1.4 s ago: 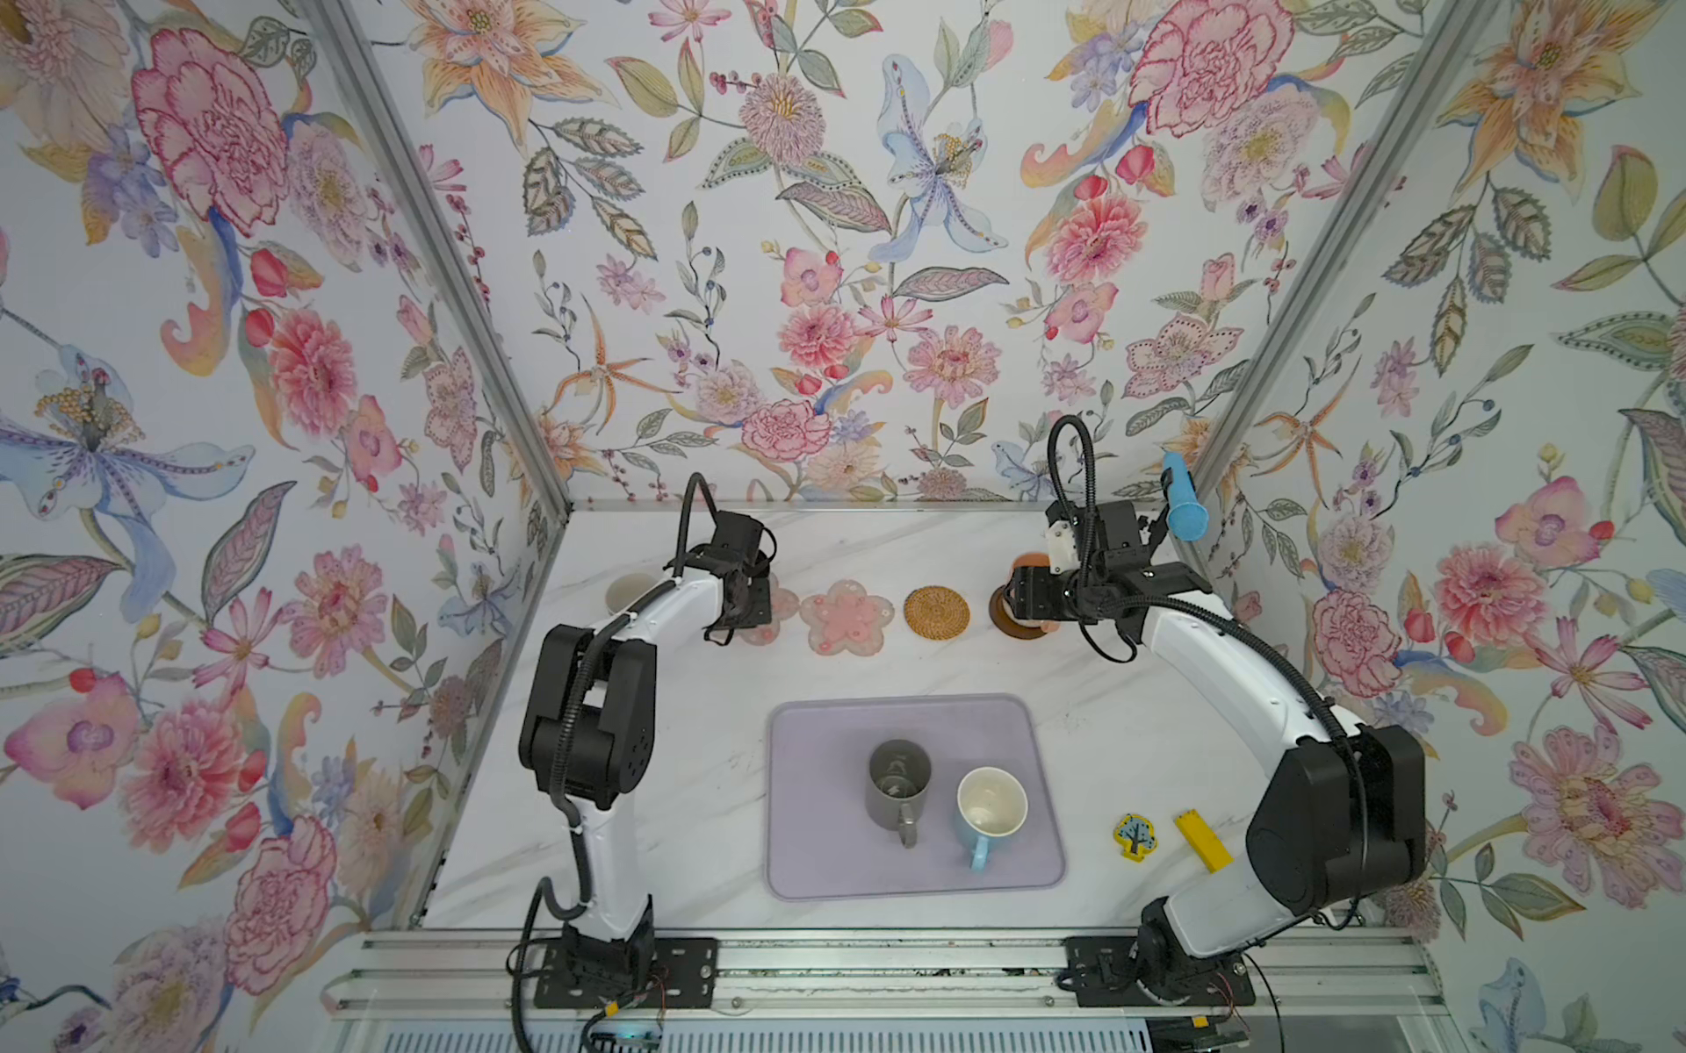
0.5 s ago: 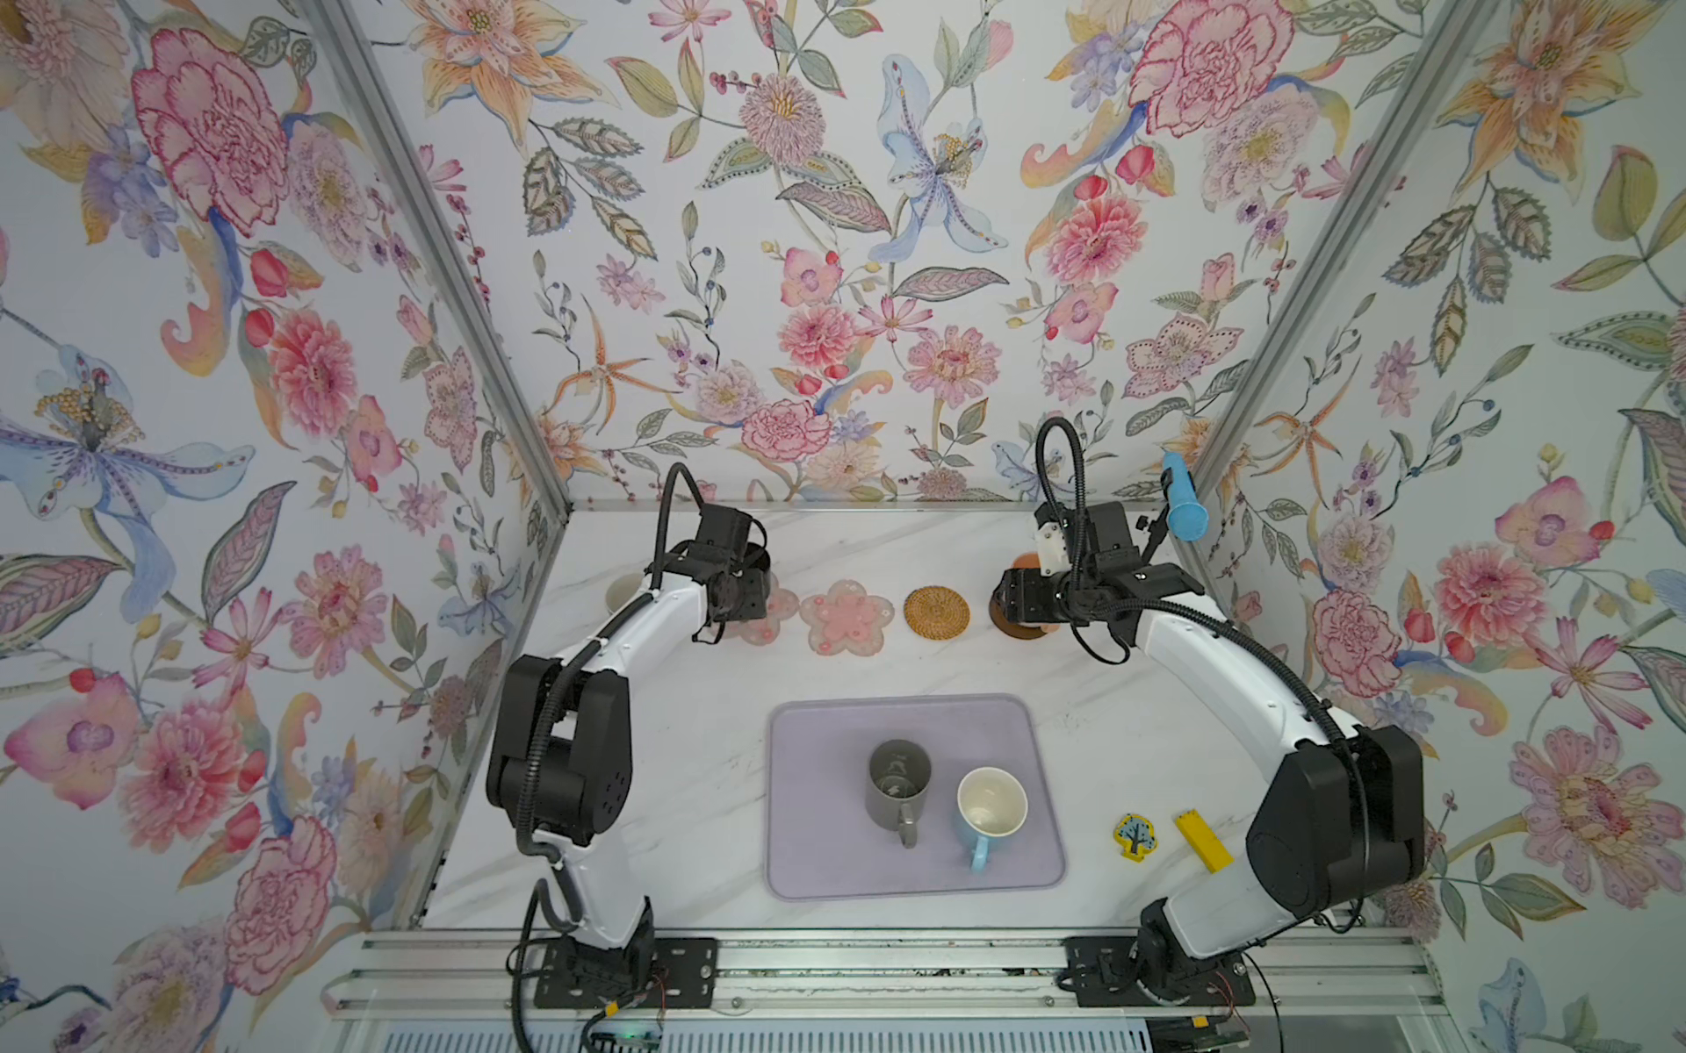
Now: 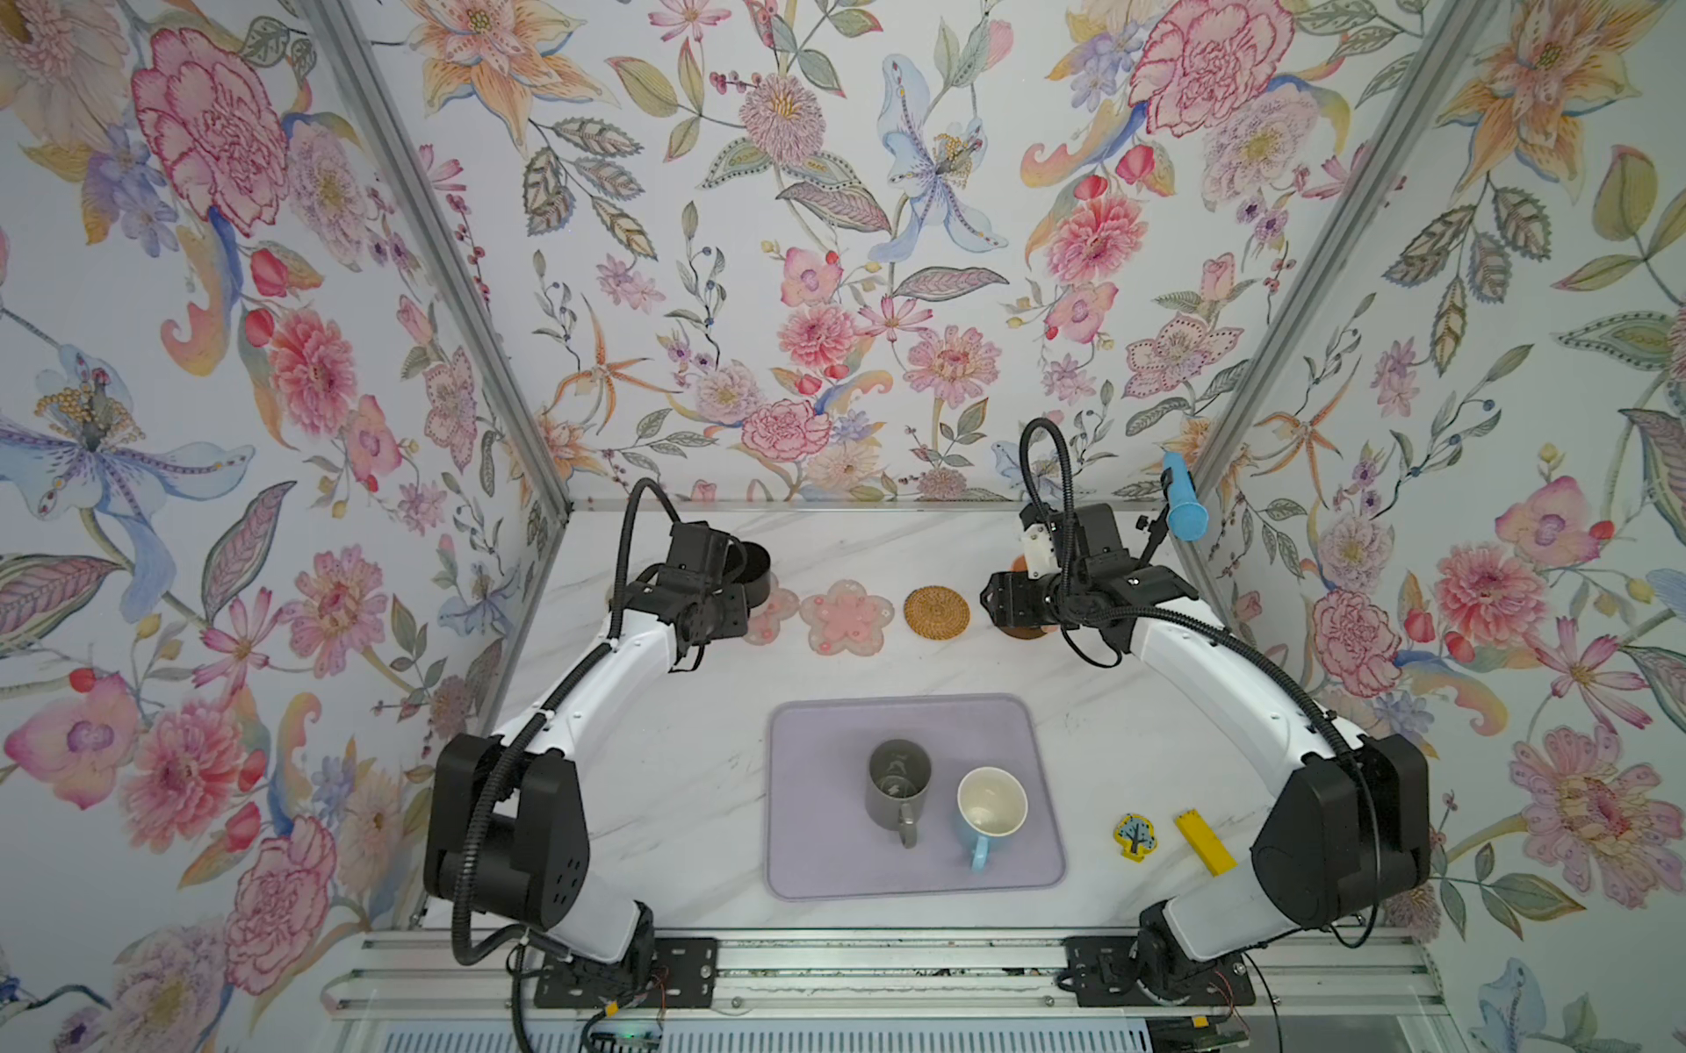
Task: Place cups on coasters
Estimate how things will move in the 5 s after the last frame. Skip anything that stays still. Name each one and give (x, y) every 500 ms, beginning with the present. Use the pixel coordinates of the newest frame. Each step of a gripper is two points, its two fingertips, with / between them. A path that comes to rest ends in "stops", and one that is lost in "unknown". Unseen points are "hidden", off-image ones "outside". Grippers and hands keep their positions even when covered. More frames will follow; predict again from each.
left gripper: (711, 611)/(738, 613) (701, 633)/(727, 636) (691, 656)/(717, 659) (682, 677)/(709, 679) (684, 681)/(709, 673) (698, 642)/(721, 633) (709, 621)/(729, 626) (724, 608)/(740, 618) stops
right gripper: (985, 611)/(985, 590) (968, 624)/(967, 603) (951, 637)/(950, 616) (937, 648)/(934, 627) (899, 629)/(897, 610) (840, 607)/(839, 591) (817, 590)/(819, 577) (806, 587)/(808, 574) (796, 595)/(798, 582) stops

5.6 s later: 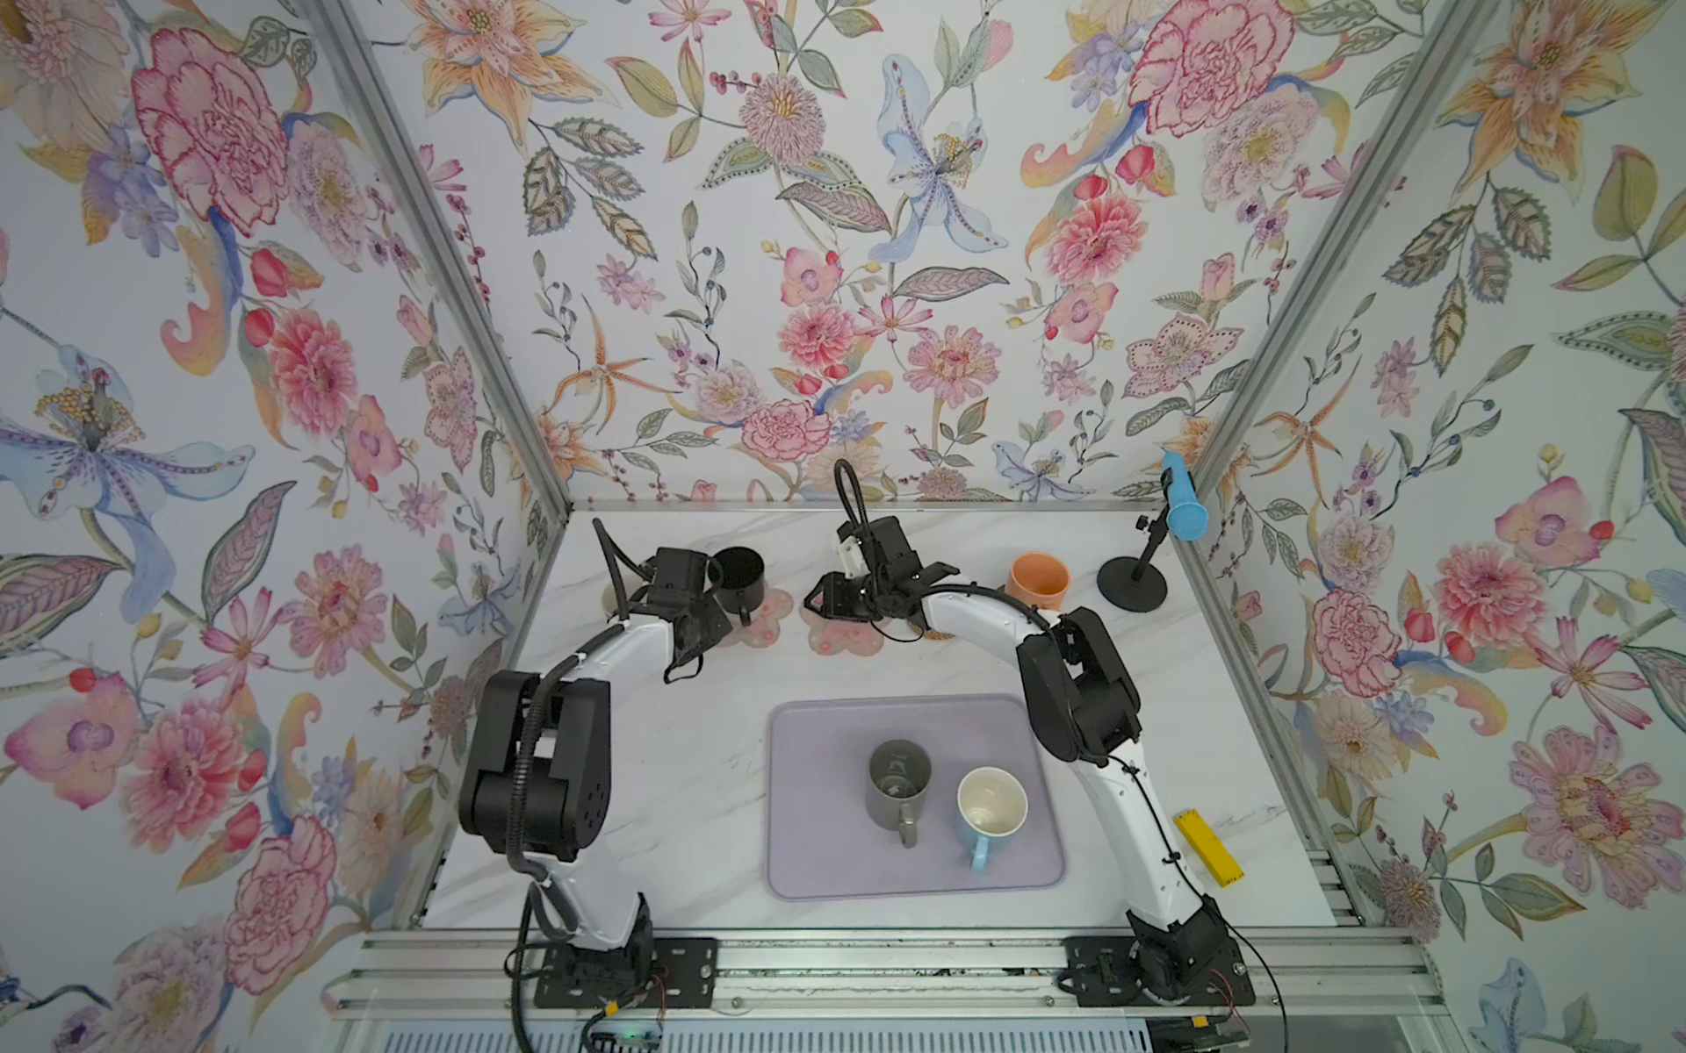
left gripper: (709, 621)/(730, 629) (697, 631)/(720, 639) (719, 669)/(746, 674) (796, 737)/(820, 744) (845, 797)/(869, 802) (881, 836)/(907, 839) (900, 842)/(927, 845) (904, 836)/(930, 839) (898, 835)/(922, 837) (898, 837)/(917, 840) (890, 837)/(904, 840)
right gripper: (804, 605)/(806, 592) (845, 605)/(844, 590) (901, 627)/(896, 608) (947, 653)/(942, 632) (984, 656)/(978, 635) (1001, 658)/(996, 637) stops

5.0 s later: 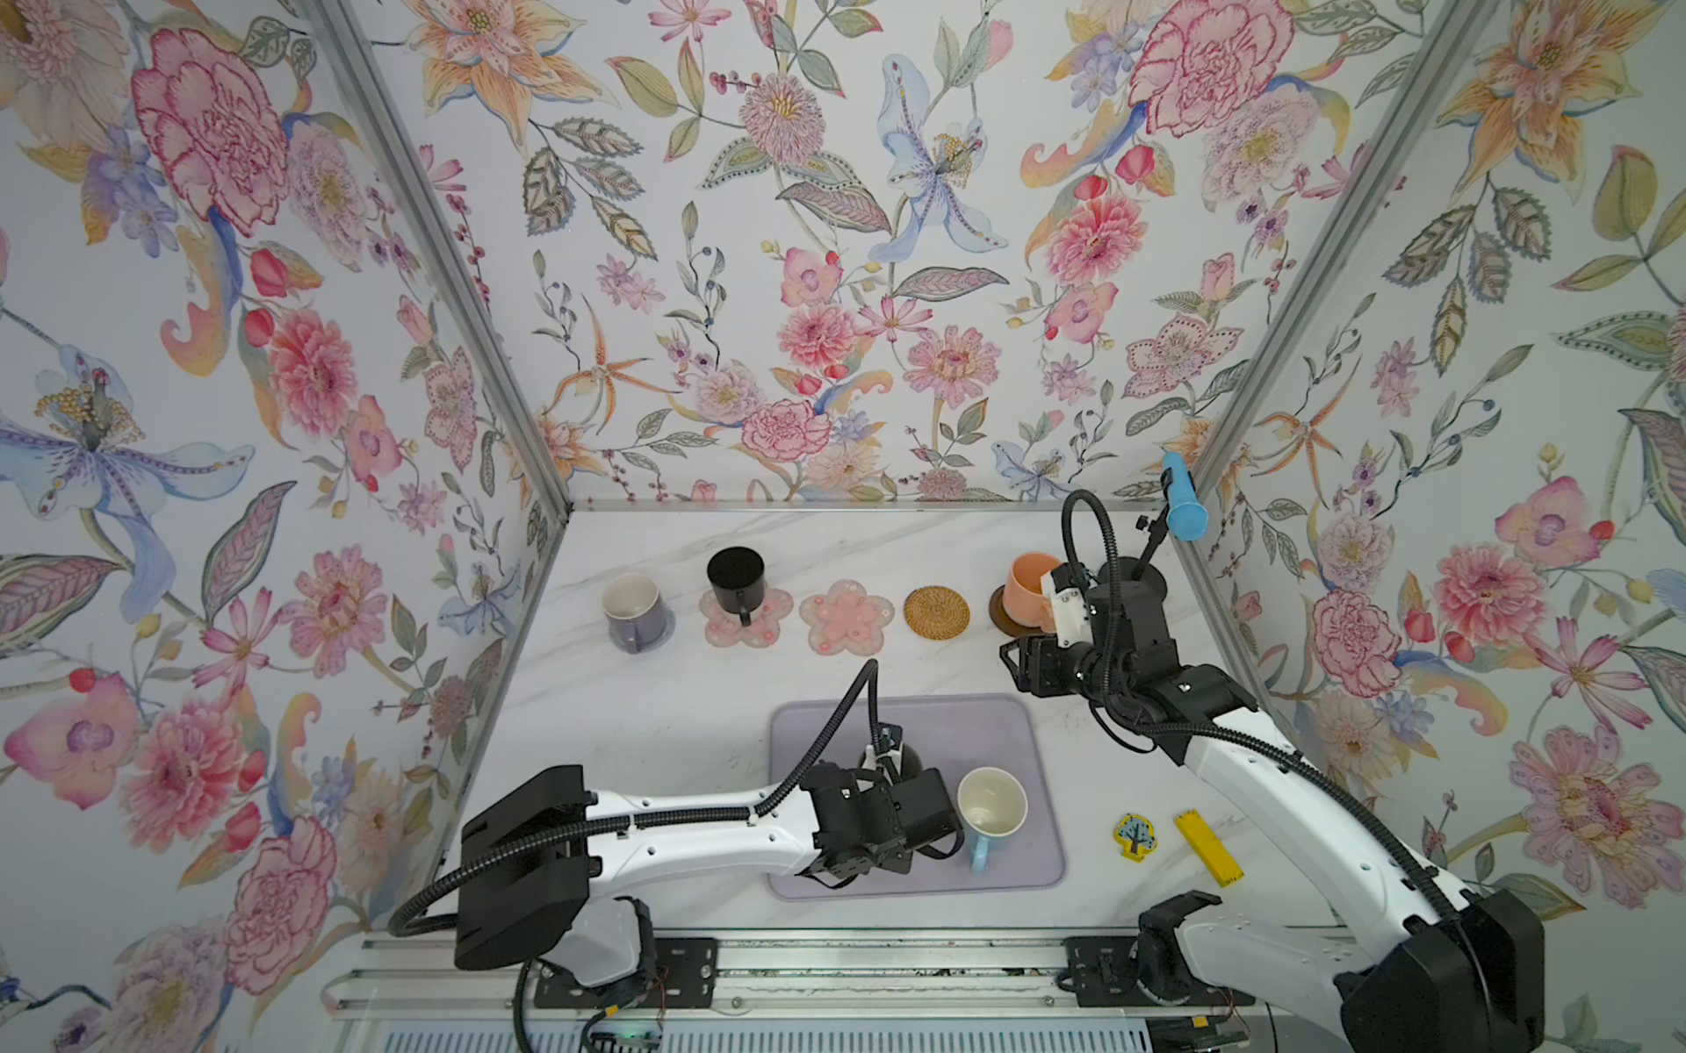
left gripper: (890, 837)/(904, 840) (890, 837)/(904, 840) (880, 829)/(893, 832) (859, 811)/(872, 813) (843, 774)/(856, 777) (841, 734)/(855, 737) (840, 695)/(853, 698) (838, 655)/(851, 658) (844, 634)/(857, 637) stops
right gripper: (1006, 669)/(1001, 648) (1003, 667)/(997, 646) (998, 663)/(993, 642) (998, 661)/(993, 640) (998, 658)/(993, 637) (997, 646)/(992, 625) (995, 635)/(991, 614) (993, 624)/(991, 603) stops

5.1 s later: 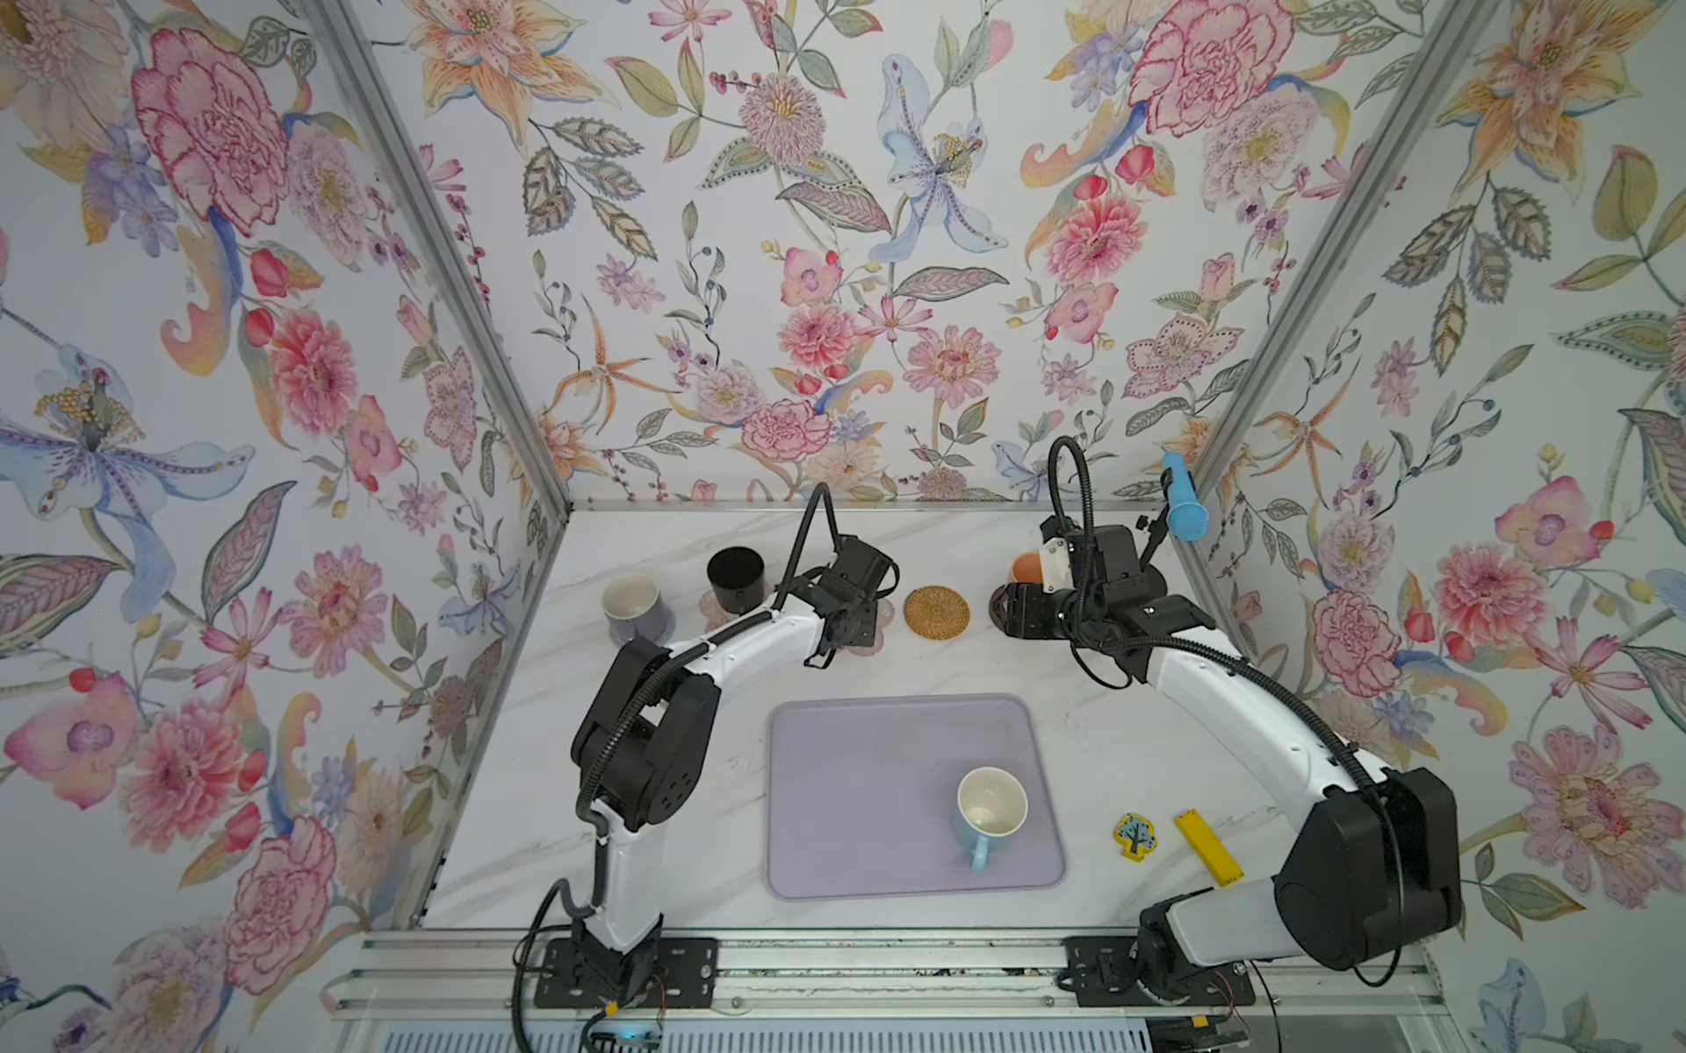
left gripper: (848, 621)/(861, 624) (848, 621)/(861, 624) (851, 621)/(864, 623) (851, 617)/(866, 619) (850, 609)/(875, 611) (847, 611)/(873, 614) (840, 613)/(867, 616) (765, 620)/(791, 624) (678, 651)/(704, 654) (650, 689)/(676, 683) (657, 703)/(683, 693)

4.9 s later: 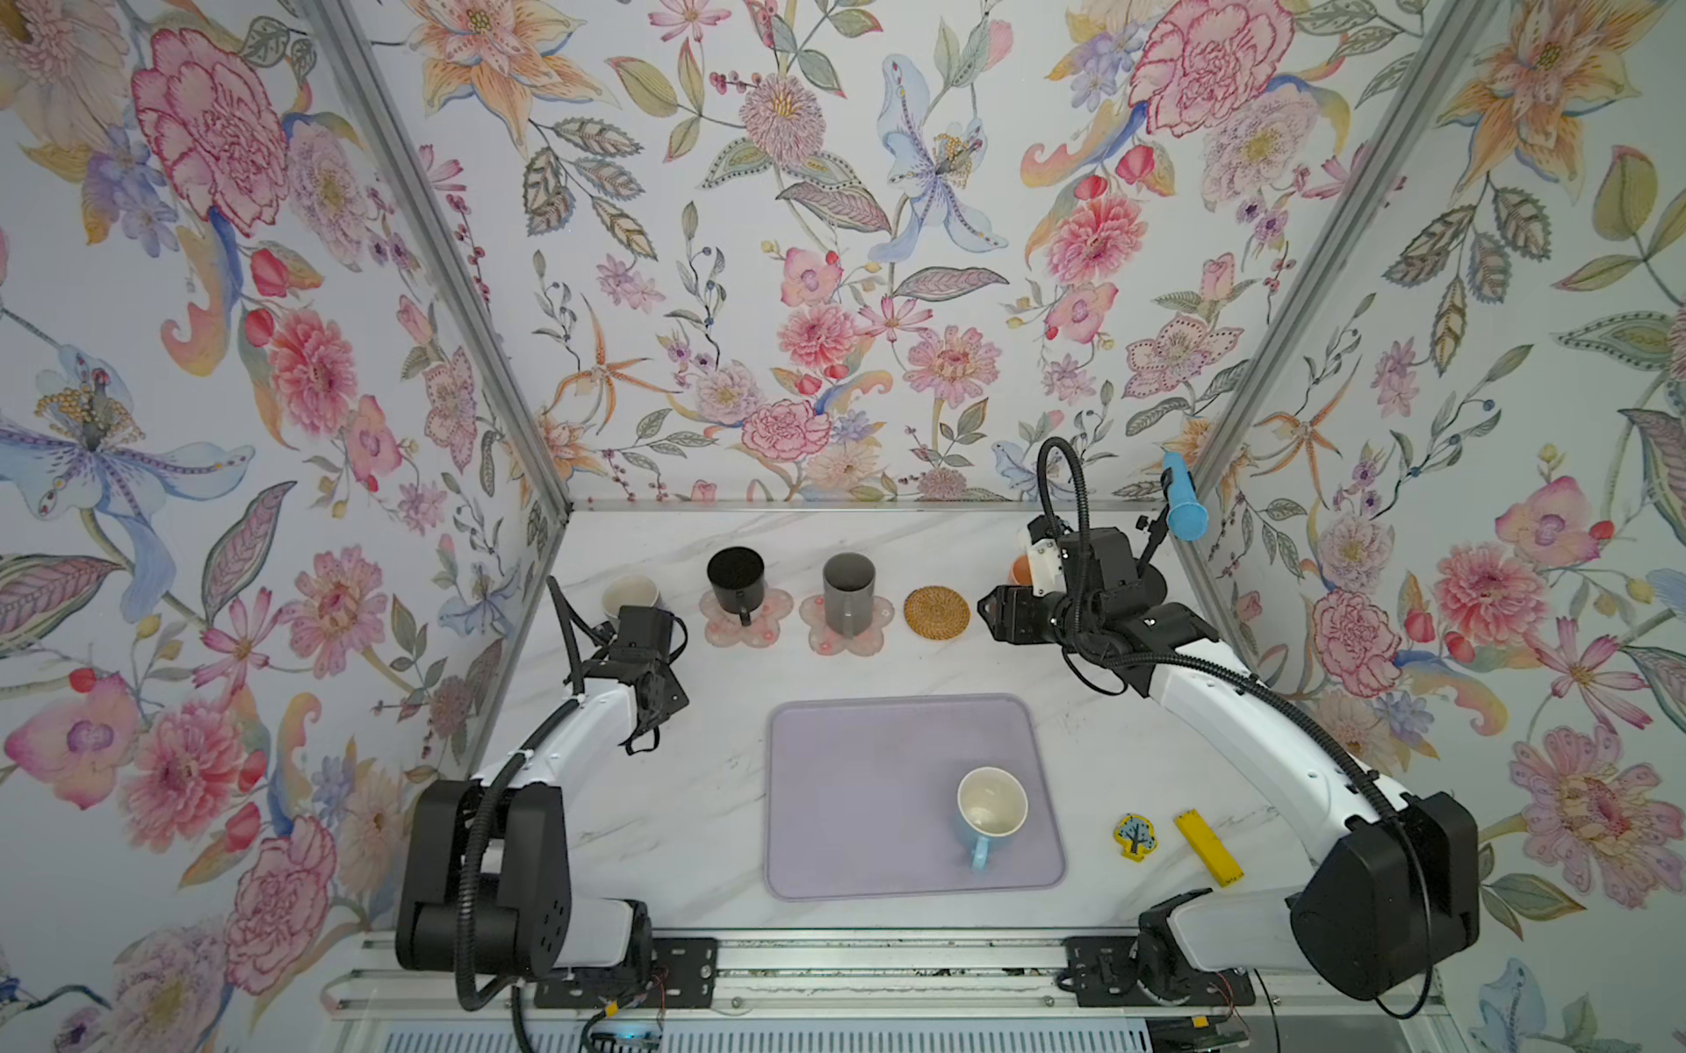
left gripper: (656, 708)/(682, 698) (660, 683)/(687, 674) (664, 661)/(691, 653) (668, 646)/(693, 640) (671, 632)/(695, 627) (680, 619)/(704, 615) (667, 603)/(693, 605) (701, 635)/(727, 638) (723, 654)/(749, 656) stops
right gripper: (983, 621)/(977, 600) (989, 626)/(985, 605) (994, 630)/(991, 609) (996, 634)/(993, 613) (998, 639)/(995, 618) (998, 640)/(996, 619) (1003, 644)/(1000, 623) (1012, 685)/(1006, 663) (1010, 757)/(1006, 735) (991, 846)/(1006, 833) (977, 878)/(1002, 867)

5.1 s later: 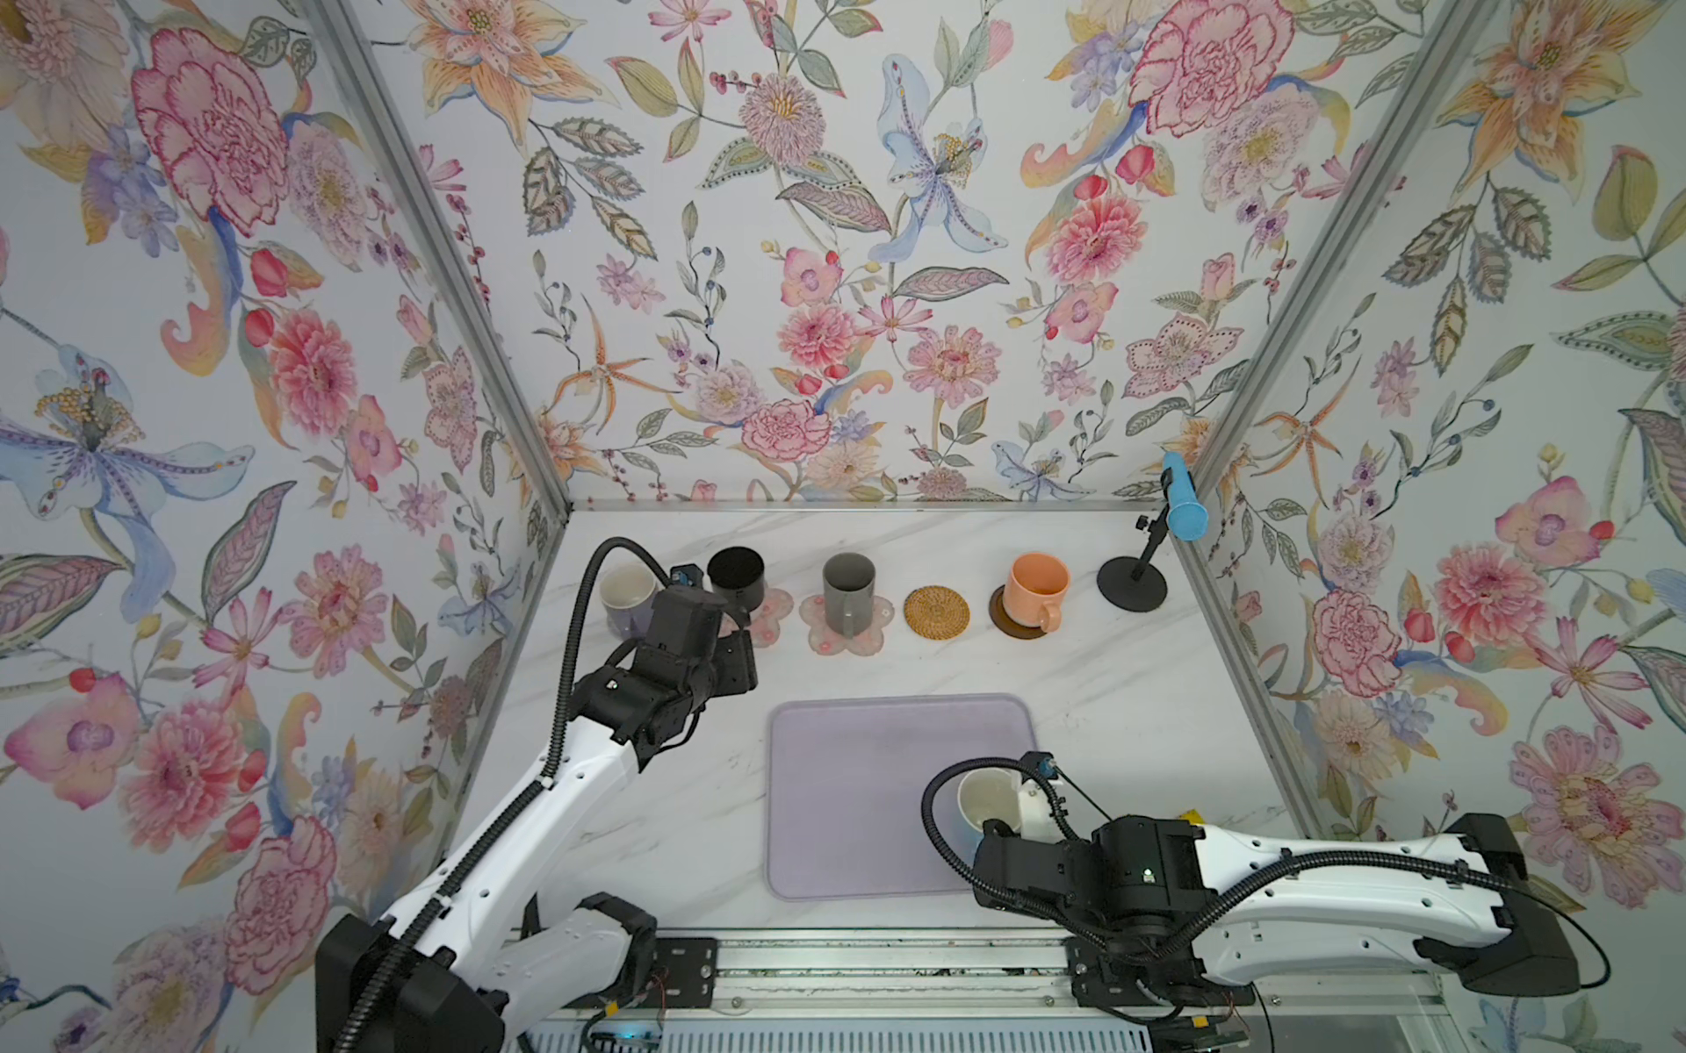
light blue mug with cream interior: (991, 811) (991, 811) (991, 811) (996, 807) (1000, 802) (998, 800) (998, 800) (998, 798) (998, 796) (997, 776) (996, 750)
right gripper: (975, 877)/(1001, 866) (964, 869)/(993, 863) (969, 861)/(996, 858) (983, 857)/(1001, 856) (988, 855)/(1001, 855) (988, 853)/(1001, 853) (988, 852)/(1002, 852) (989, 849)/(1002, 849) (990, 846)/(1003, 846) (992, 824)/(1005, 824) (993, 798)/(1006, 798)

